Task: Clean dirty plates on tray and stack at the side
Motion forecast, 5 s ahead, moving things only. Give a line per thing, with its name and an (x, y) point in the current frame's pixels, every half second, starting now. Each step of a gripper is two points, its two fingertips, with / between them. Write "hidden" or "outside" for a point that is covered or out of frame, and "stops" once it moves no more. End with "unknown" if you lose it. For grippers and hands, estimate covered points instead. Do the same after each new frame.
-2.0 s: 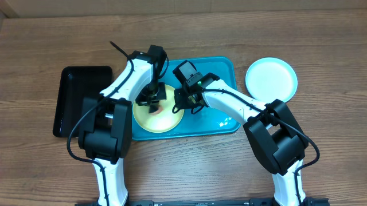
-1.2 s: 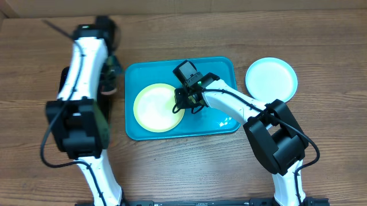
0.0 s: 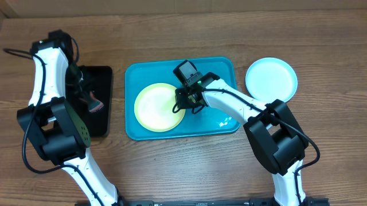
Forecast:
yellow plate: (159, 108) (175, 85) (198, 64) (209, 53) (221, 55) (276, 54) (271, 73) (276, 74) (271, 81) stops
robot's left gripper: (83, 96)/(87, 93) (68, 87)/(90, 69) stops
robot's right gripper: (186, 102)/(186, 102) (201, 77)/(201, 77) (227, 50)/(227, 50) (222, 43)/(222, 43) (233, 47)/(233, 47) (305, 63)/(305, 63) (295, 82)/(295, 82) (300, 84)/(301, 84) (283, 87)/(294, 93) (289, 84)/(318, 98) (269, 126)/(300, 135)

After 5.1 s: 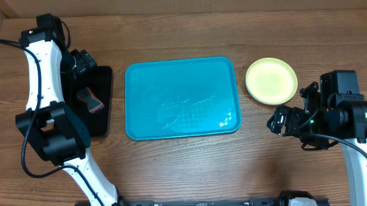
robot's left gripper: (68, 86)/(90, 69) (68, 86)/(90, 69) (68, 86)/(91, 69) (68, 86)/(91, 69) (68, 86)/(91, 69) (68, 86)/(91, 69) (68, 86)/(91, 69) (68, 86)/(91, 69) (68, 86)/(91, 69) (61, 84)/(86, 65) (100, 75)/(128, 67)
robot's right gripper: (270, 127)/(301, 136) (272, 119)/(304, 128) (261, 107)/(291, 106) (258, 117)/(287, 113) (258, 119)/(286, 114) (263, 117)/(292, 114) stops

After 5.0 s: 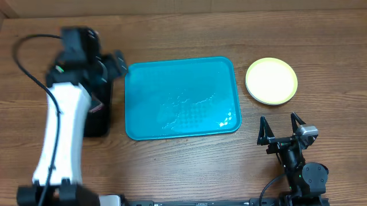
robot's left gripper: (100, 75)/(128, 67) (116, 109)/(145, 110) (116, 110)/(146, 114) (112, 115)/(142, 118) (108, 121)/(138, 123) (107, 121)/(137, 123) (103, 122)/(134, 122) stops

